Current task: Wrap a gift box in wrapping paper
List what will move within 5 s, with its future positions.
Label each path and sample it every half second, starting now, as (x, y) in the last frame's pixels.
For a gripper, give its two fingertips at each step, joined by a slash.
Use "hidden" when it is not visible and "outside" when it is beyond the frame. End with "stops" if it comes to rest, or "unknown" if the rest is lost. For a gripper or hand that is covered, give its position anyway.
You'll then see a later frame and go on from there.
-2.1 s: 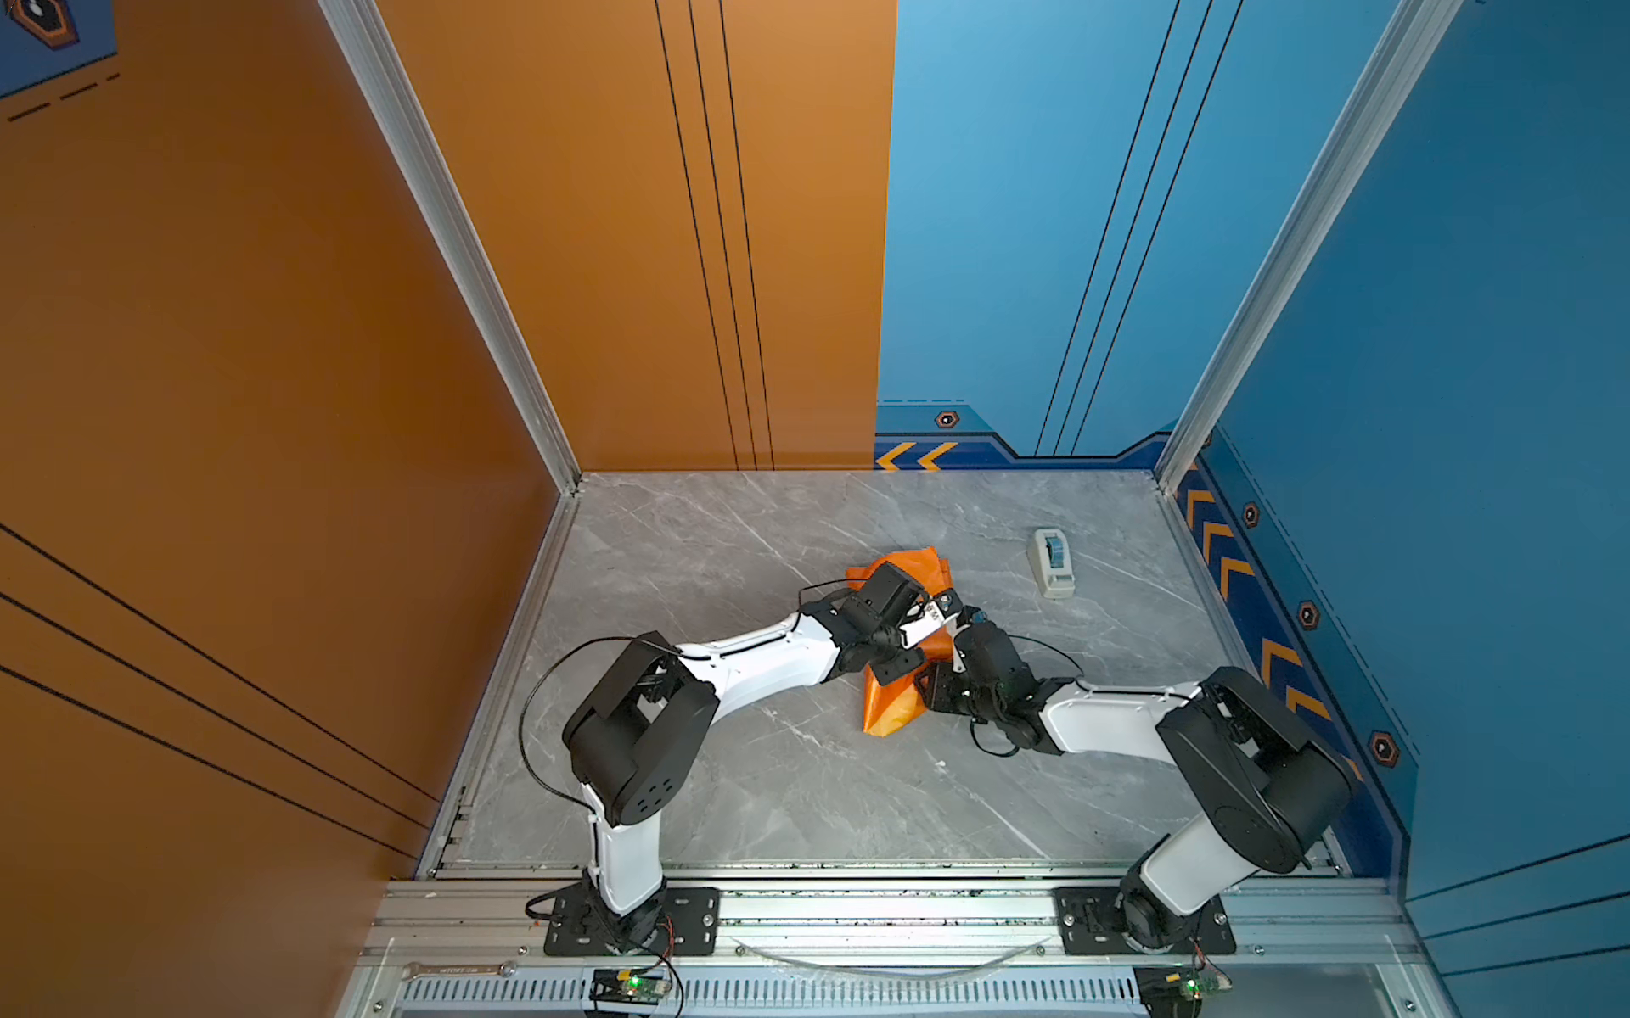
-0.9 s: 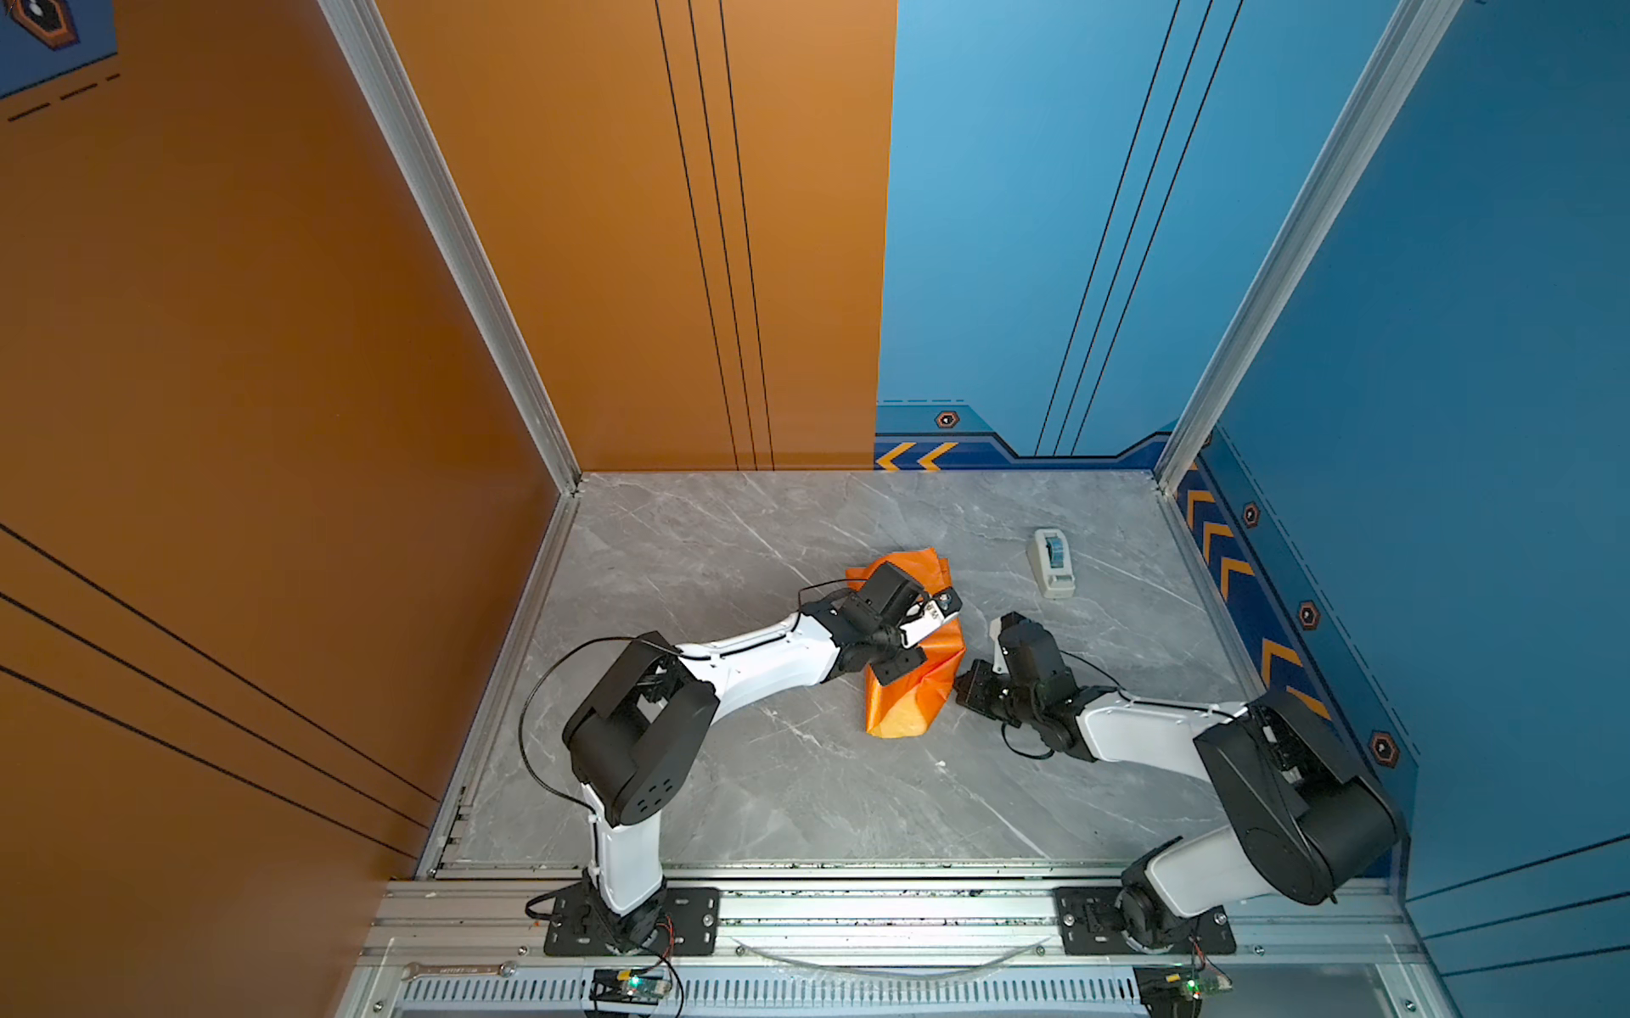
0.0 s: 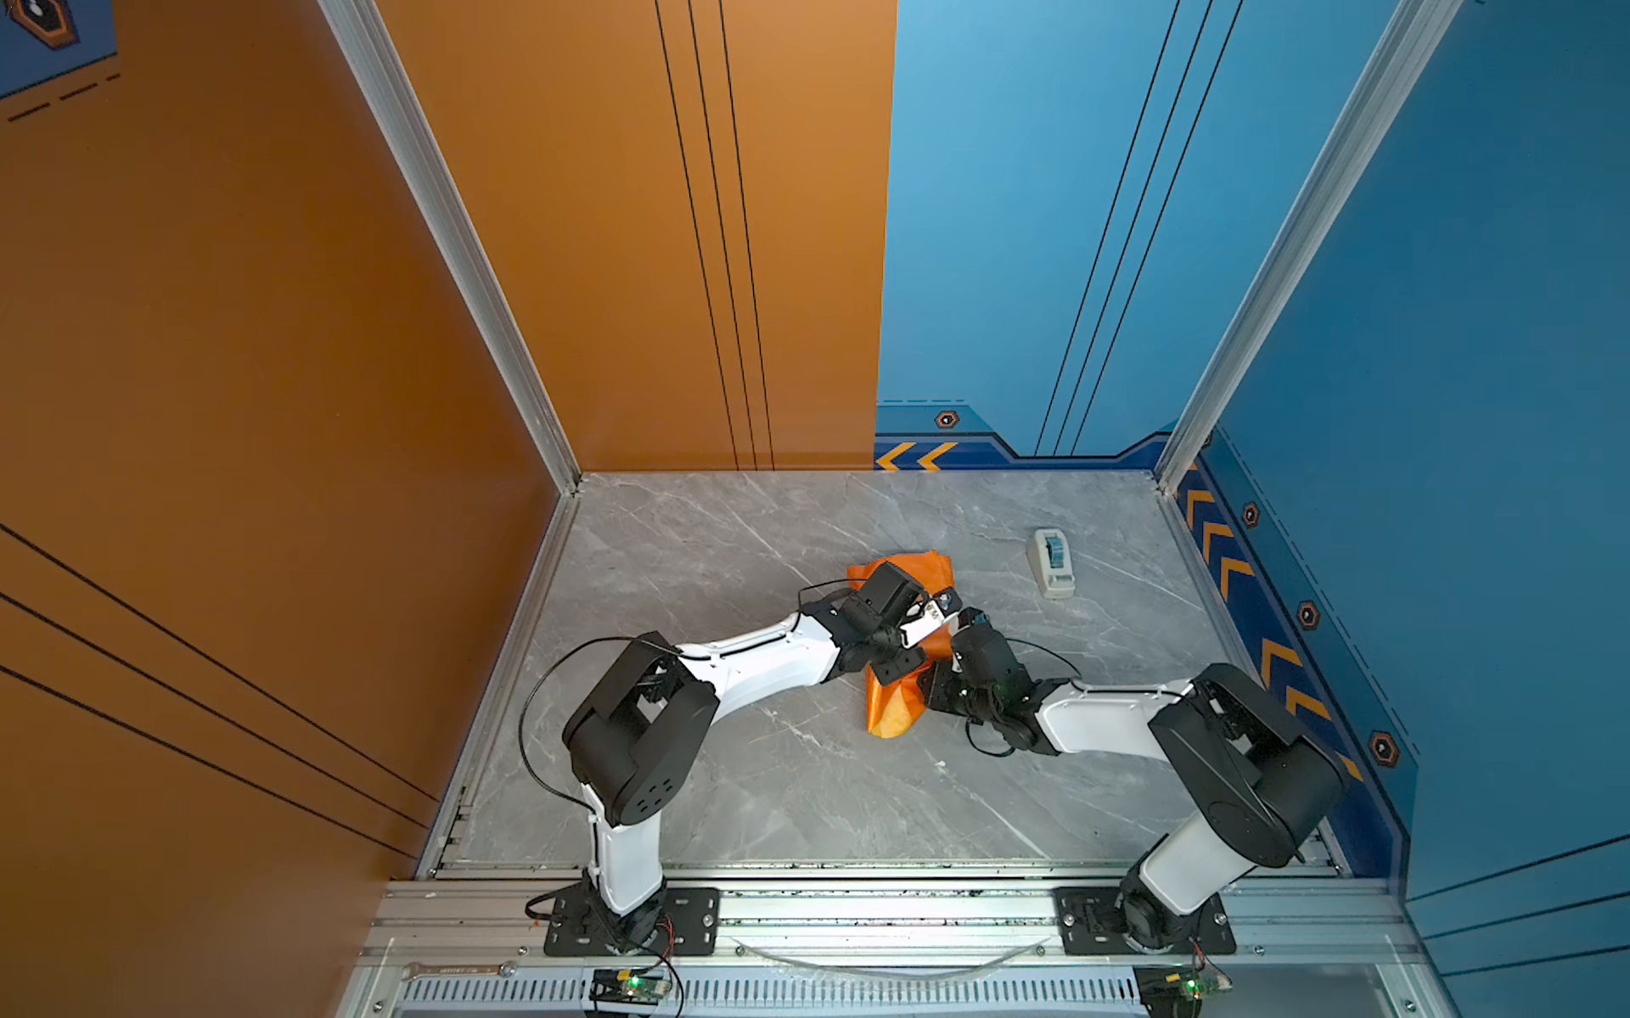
robot's right gripper: (918, 680)/(927, 682) (910, 691)/(913, 692) (934, 689)/(942, 693) (970, 678)/(973, 680) (931, 680)/(933, 681) (919, 682)/(919, 682) (915, 693)/(916, 693) (911, 713)/(912, 713) (921, 732)/(925, 734) (957, 668)/(979, 682) (954, 639)/(978, 654)

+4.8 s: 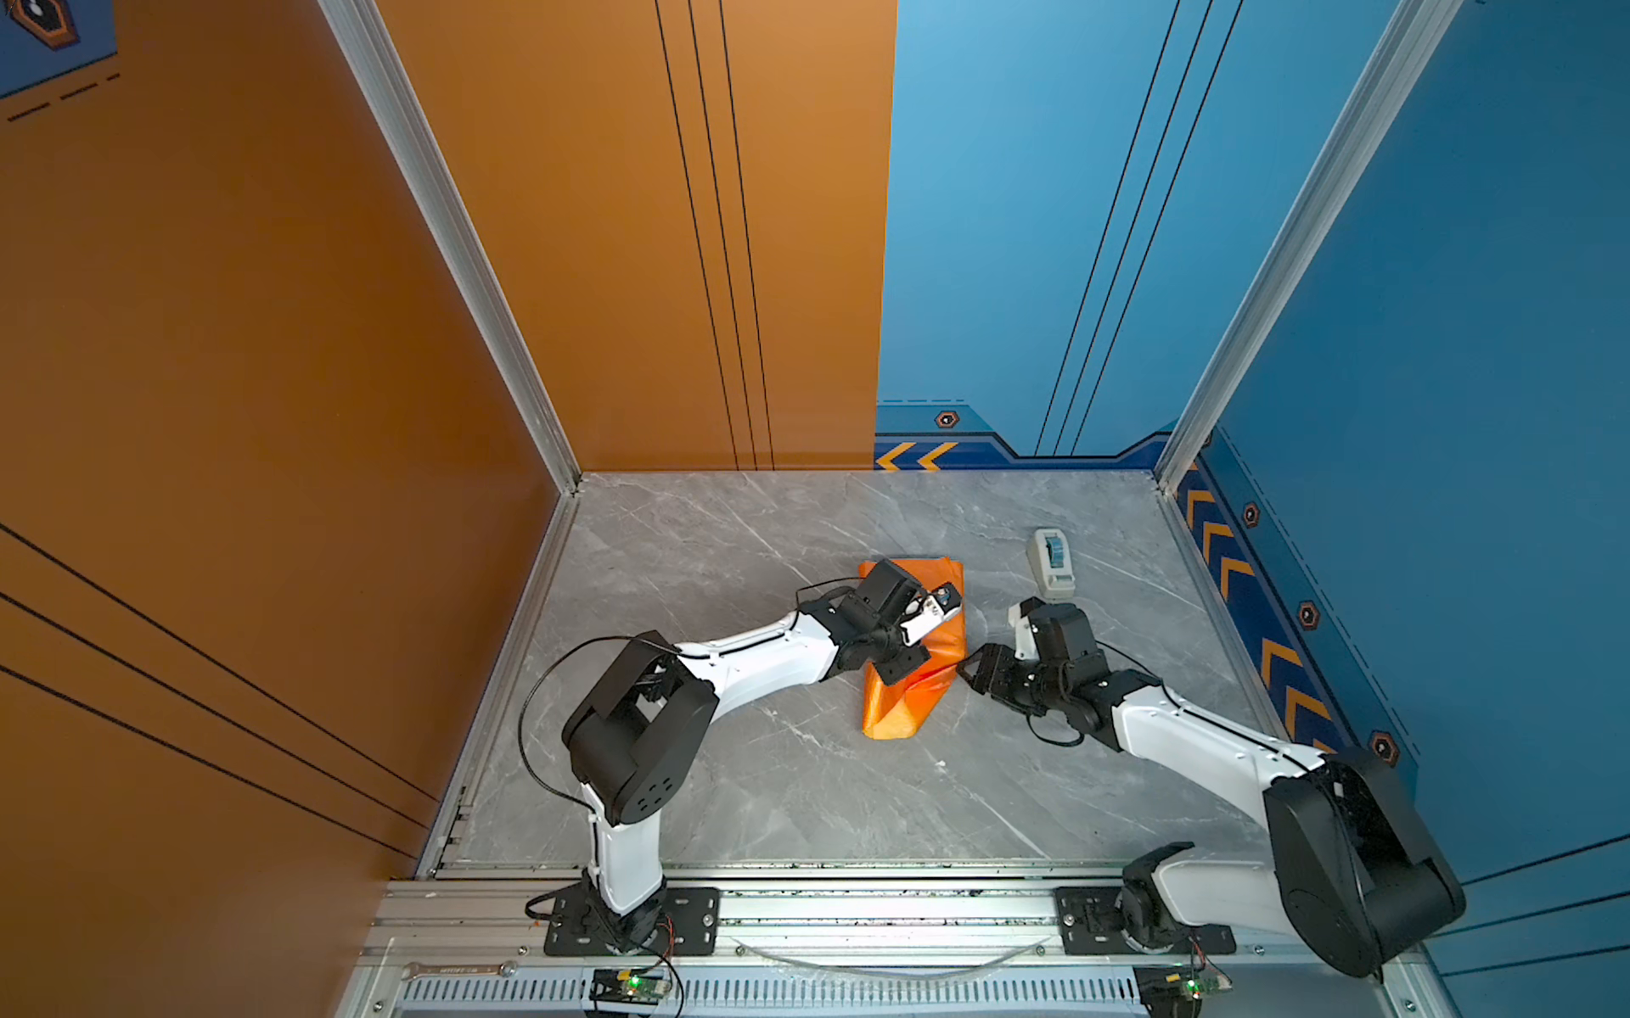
robot's left gripper: (907, 632)/(923, 658) (909, 633)/(927, 661) (870, 569)/(905, 586) (859, 621)/(888, 618) (867, 625)/(898, 623) (860, 691)/(892, 697) (896, 592)/(912, 600) (911, 617)/(921, 622) stops
robot's right gripper: (958, 666)/(984, 680) (943, 619)/(962, 631) (947, 628)/(958, 633) (935, 630)/(956, 640) (942, 630)/(959, 637) (940, 629)/(958, 637) (938, 628)/(957, 635) (945, 614)/(971, 624) (997, 706)/(1008, 714) (953, 691)/(960, 694) (931, 685)/(937, 687)

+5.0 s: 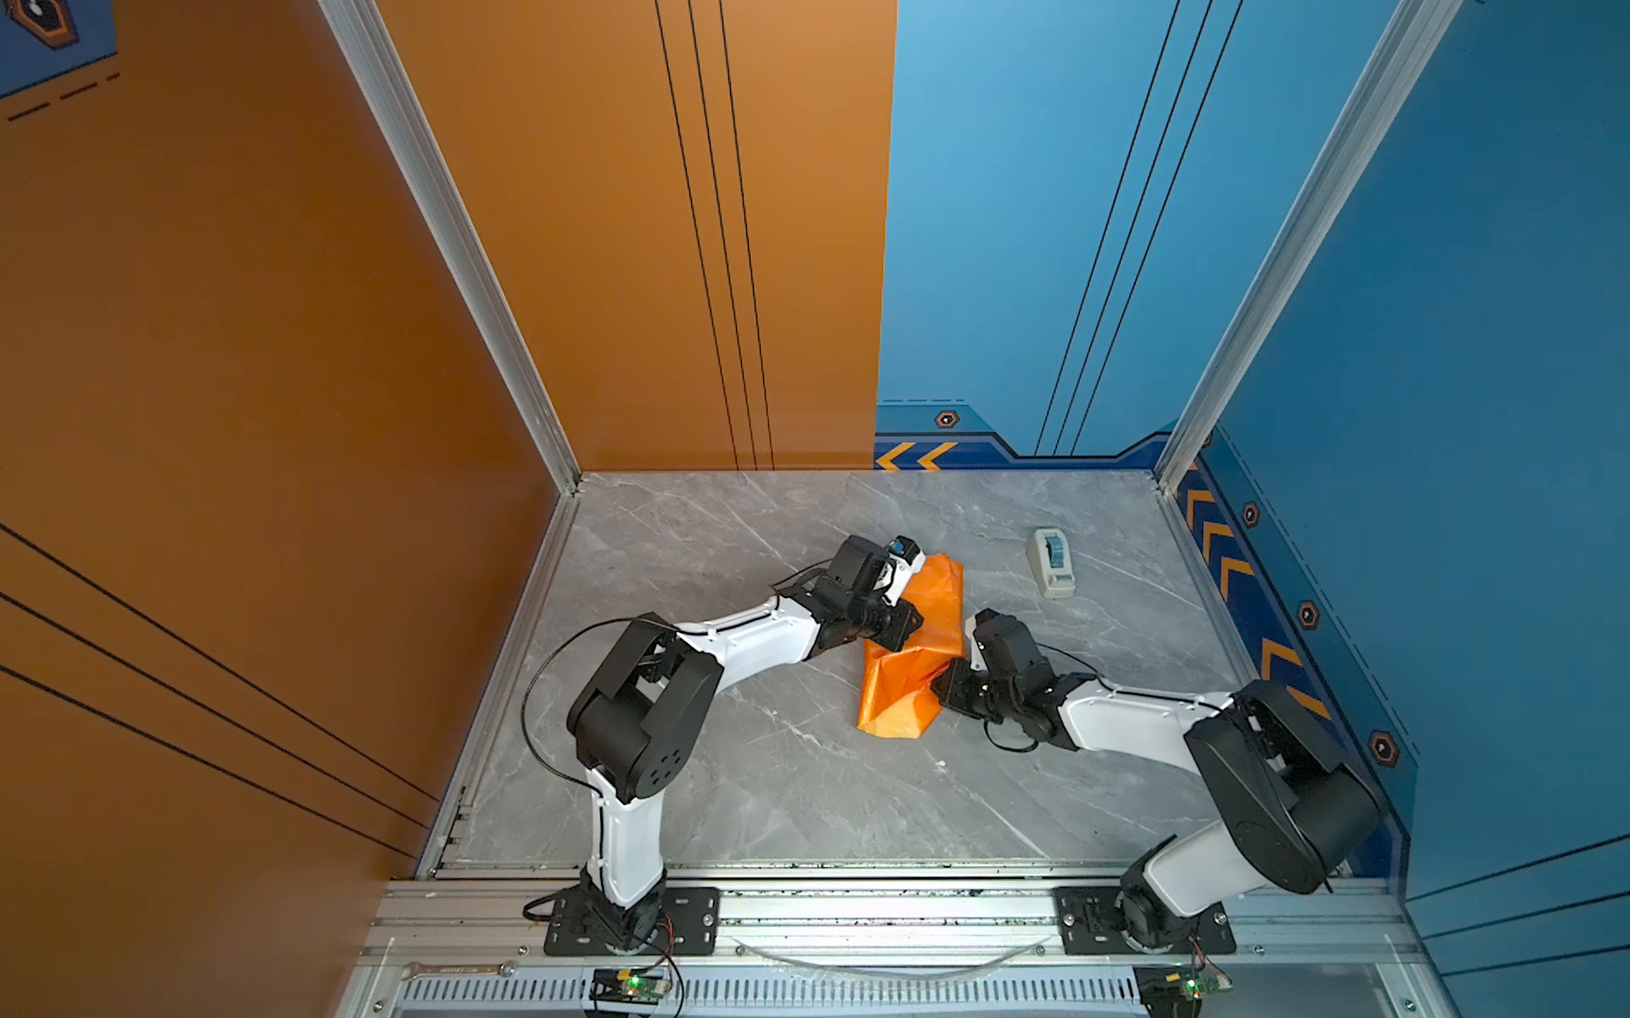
robot's right gripper: (931, 685)/(937, 687) (924, 684)/(933, 688) (941, 684)/(942, 685) (940, 681)/(943, 682) (943, 679)/(946, 680) (929, 693)/(930, 693) (923, 708)/(931, 709) (936, 700)/(952, 704) (945, 690)/(973, 689) stops

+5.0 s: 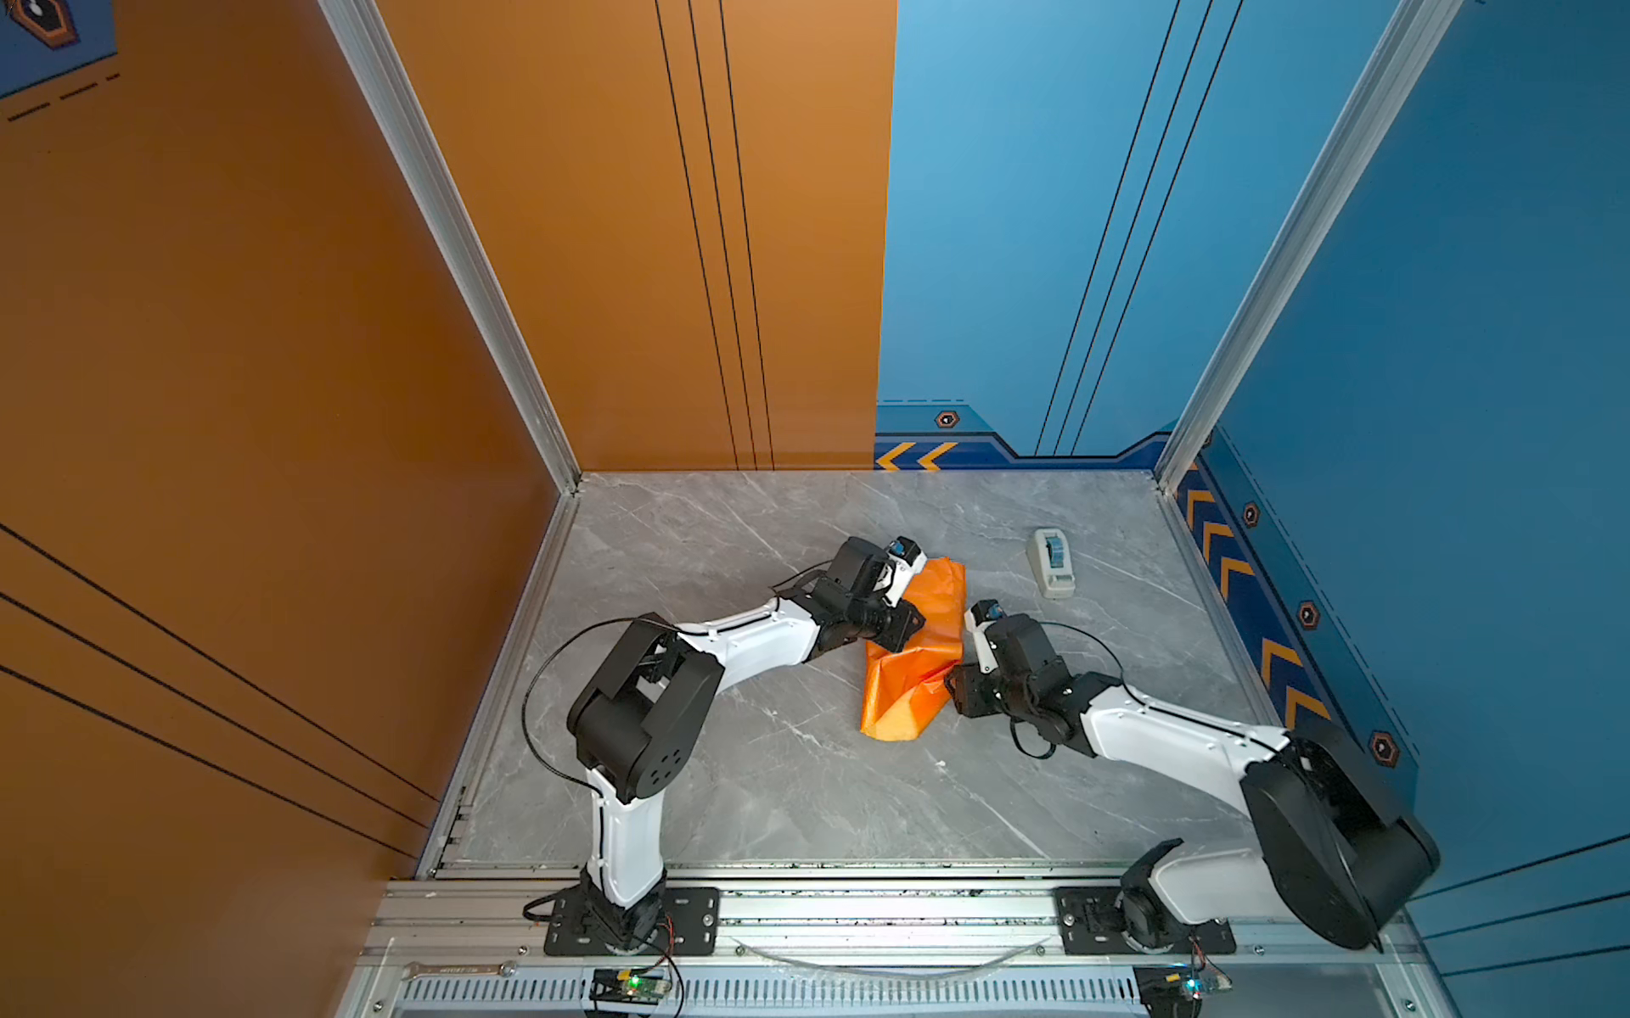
robot's right gripper: (946, 681)/(974, 677) (949, 697)/(950, 697) (942, 691)/(943, 691) (938, 693)/(939, 693) (929, 704)/(930, 704) (927, 721)/(927, 721) (926, 739)/(927, 739) (960, 709)/(961, 709) (941, 696)/(941, 696) (931, 694)/(932, 695) (933, 711)/(933, 711)

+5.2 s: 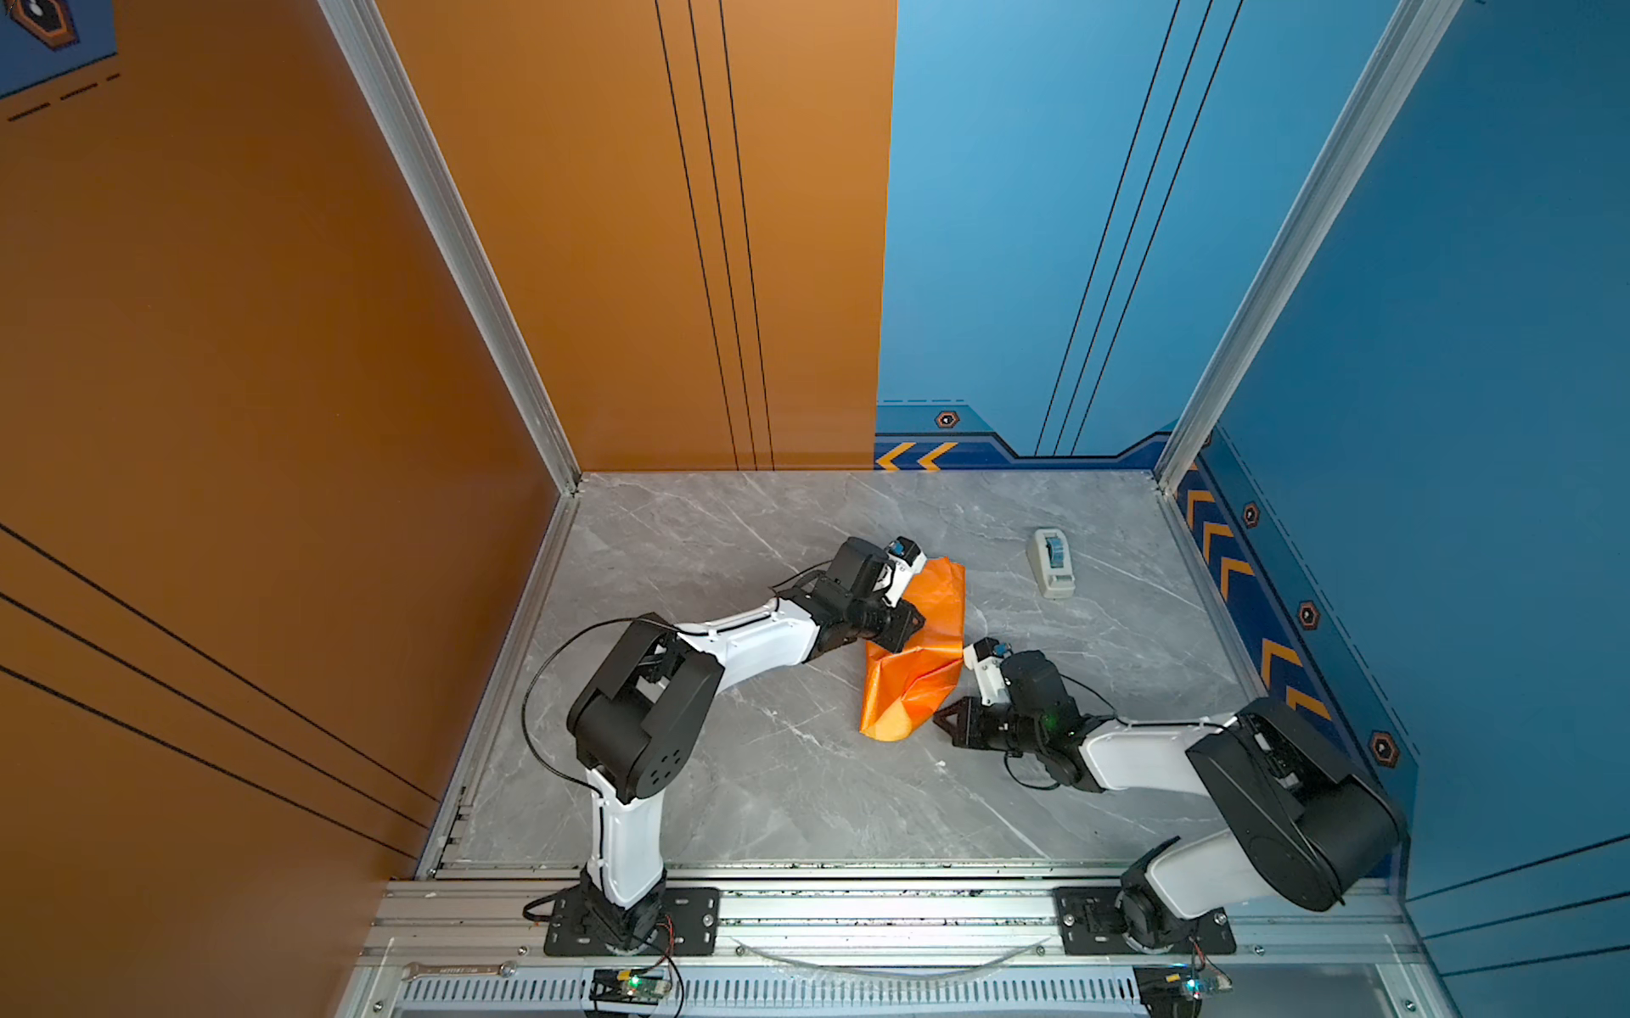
robot's left gripper: (911, 616)/(922, 622) (911, 616)/(922, 622) (911, 616)/(922, 622) (911, 616)/(922, 622) (911, 615)/(925, 622) (874, 562)/(907, 569) (862, 644)/(891, 640) (863, 683)/(897, 689) (854, 690)/(885, 695) (855, 688)/(870, 691) (858, 683)/(862, 684)
robot's right gripper: (936, 718)/(936, 719) (936, 699)/(936, 699) (921, 706)/(922, 706) (928, 724)/(929, 724) (958, 694)/(979, 698) (951, 621)/(979, 633) (923, 618)/(947, 626) (919, 614)/(949, 623) (920, 623)/(949, 631) (914, 632)/(942, 642) (922, 642)/(950, 658)

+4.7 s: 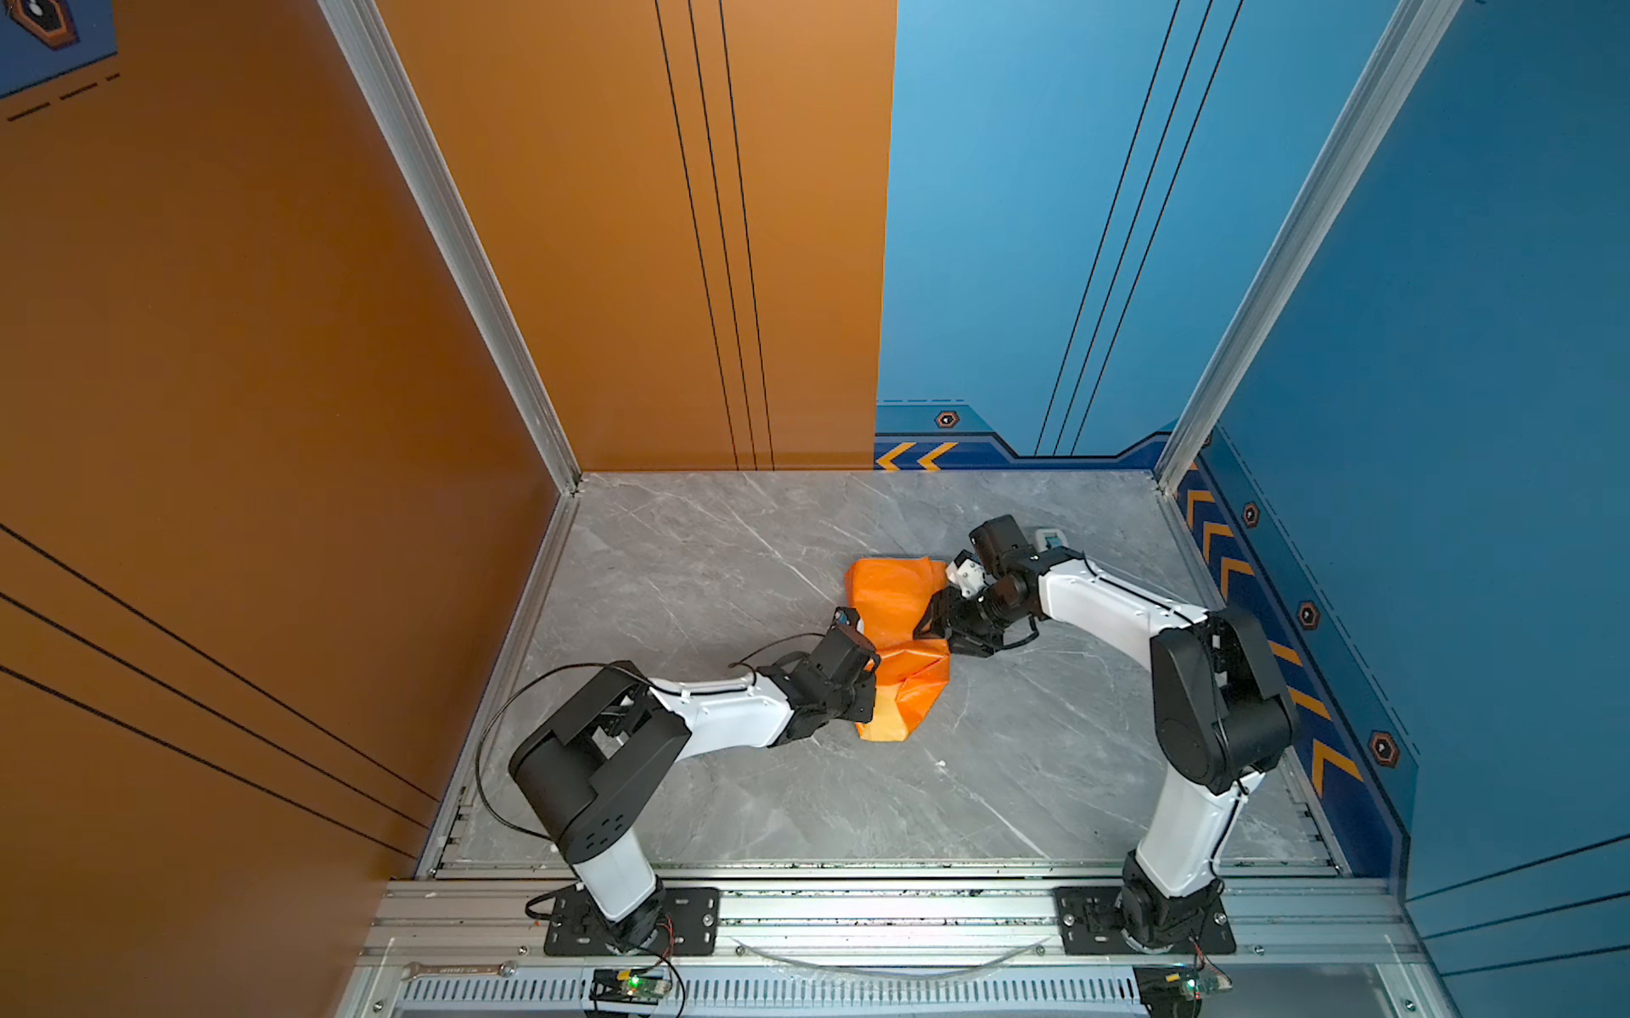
robot's left gripper: (858, 686)/(862, 686) (848, 686)/(864, 689) (847, 694)/(862, 697) (851, 711)/(860, 712) (818, 714)/(824, 714) (823, 718)/(839, 719) (840, 716)/(861, 721) (852, 718)/(856, 718) stops

